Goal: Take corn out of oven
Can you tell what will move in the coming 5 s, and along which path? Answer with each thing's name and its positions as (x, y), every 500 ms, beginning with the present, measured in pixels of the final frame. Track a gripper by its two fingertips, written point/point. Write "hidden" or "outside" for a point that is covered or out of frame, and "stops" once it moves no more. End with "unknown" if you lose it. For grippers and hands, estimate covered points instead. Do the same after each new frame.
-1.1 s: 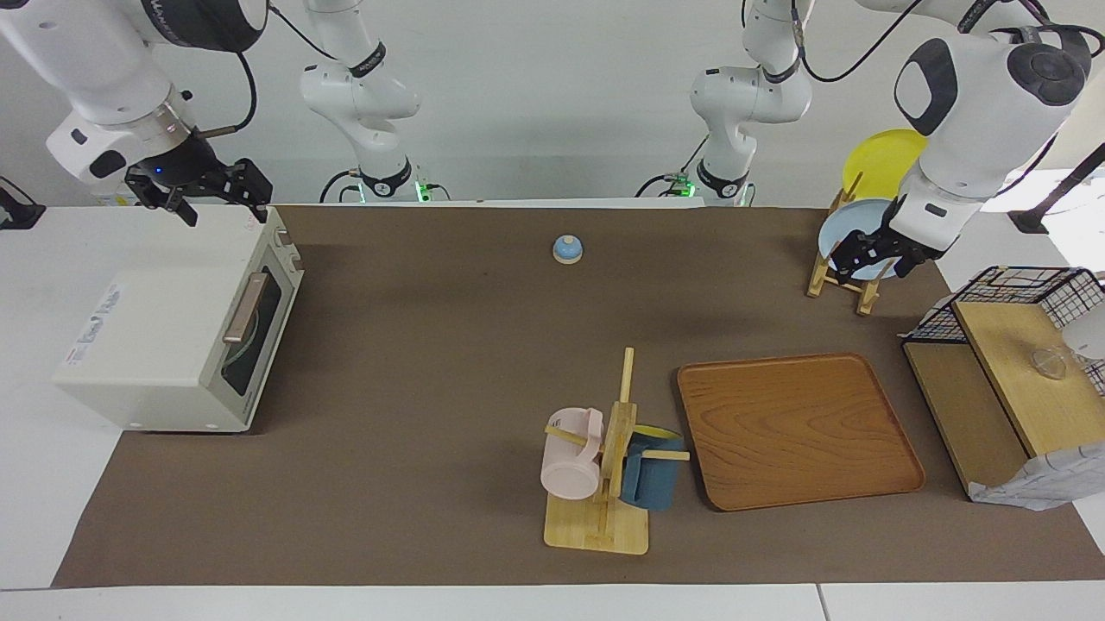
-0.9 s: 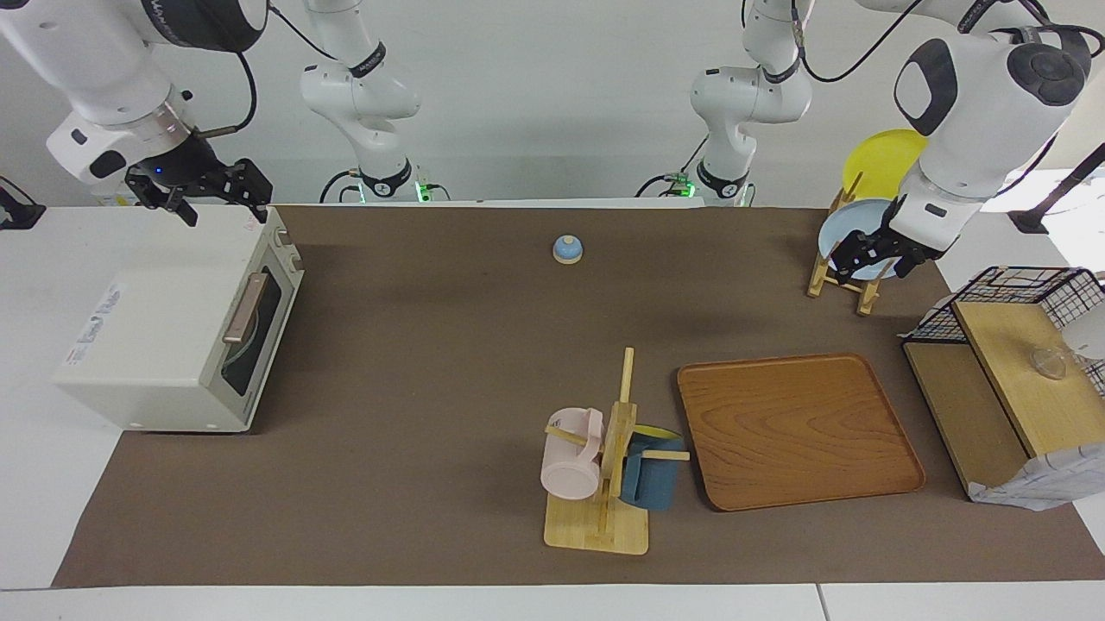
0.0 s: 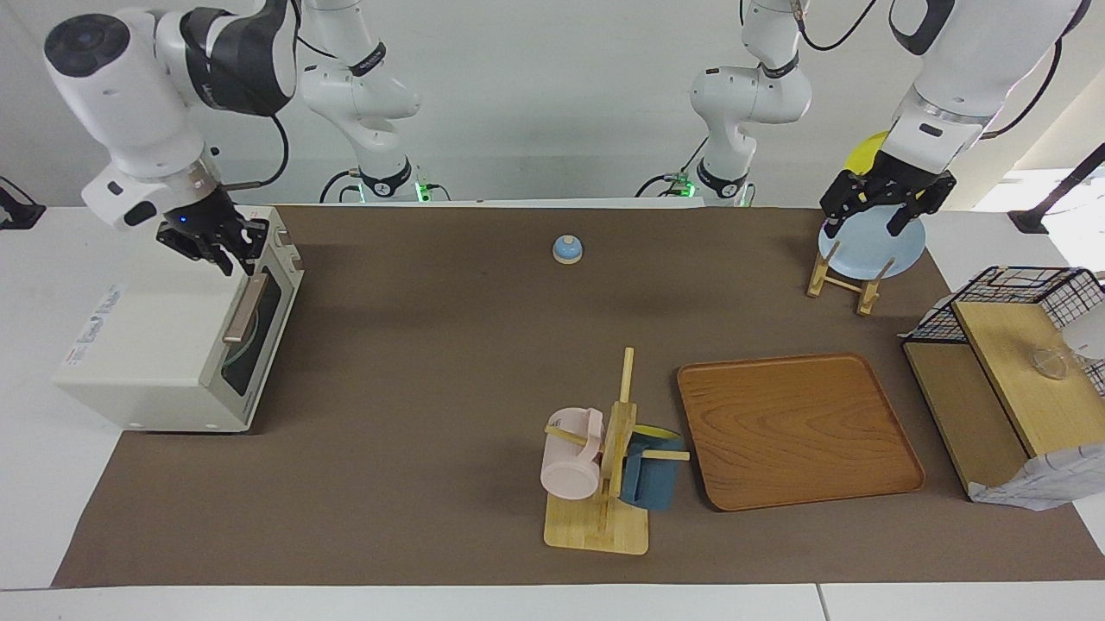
oven door with glass window: (254, 336) (254, 336) (274, 341) (312, 355) stops
pale green plate: hidden hidden (252, 335) (252, 335) (252, 335) (252, 335) (269, 344) (417, 319) (539, 332) stops
yellow corn cob: hidden hidden hidden (250, 331) (251, 332) (253, 334) (264, 344) (412, 317) (539, 327) stops
robot's left gripper: (833, 234)/(891, 231) (840, 231)/(897, 228) (850, 231)/(907, 227) (846, 248)/(904, 242) (848, 245)/(905, 239) (849, 245)/(906, 239) (848, 246)/(905, 240) (862, 251)/(918, 244) (865, 252)/(920, 244) (843, 269)/(896, 261) (600, 301)/(646, 295)
robot's right gripper: (227, 269)/(251, 268) (249, 304)/(250, 304) (308, 325)/(309, 325) (367, 380)/(367, 380) (319, 346)/(349, 347) (296, 344)/(325, 347) (316, 339)/(318, 339) (464, 316)/(465, 316) (592, 337)/(599, 339) (535, 337)/(562, 343) (398, 355)/(399, 355)

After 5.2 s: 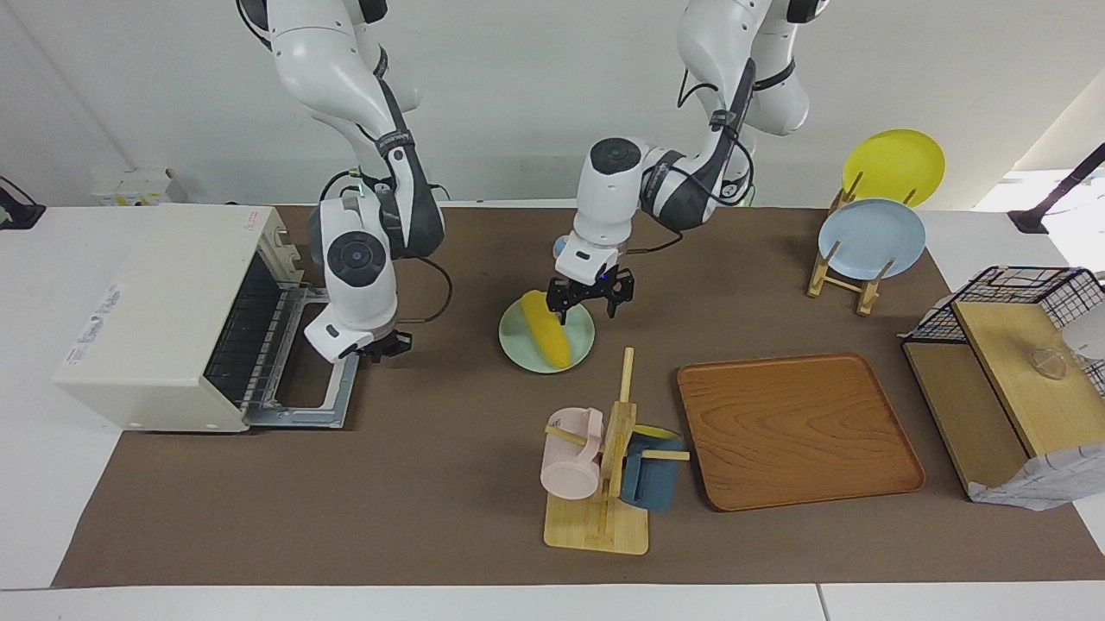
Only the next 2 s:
oven door with glass window: (312, 355) (312, 355) (306, 352) (279, 343) (254, 336)
yellow corn cob: (547, 328) (553, 331) (617, 358) (742, 409) (758, 417)
robot's left gripper: (563, 323)/(607, 317) (531, 336)/(566, 331) (587, 363)/(614, 356) (754, 417)/(783, 415) (780, 388)/(832, 383)
robot's right gripper: (375, 359)/(375, 359) (368, 363)/(368, 363) (359, 361)/(360, 361) (288, 321)/(290, 321) (224, 273)/(263, 272)

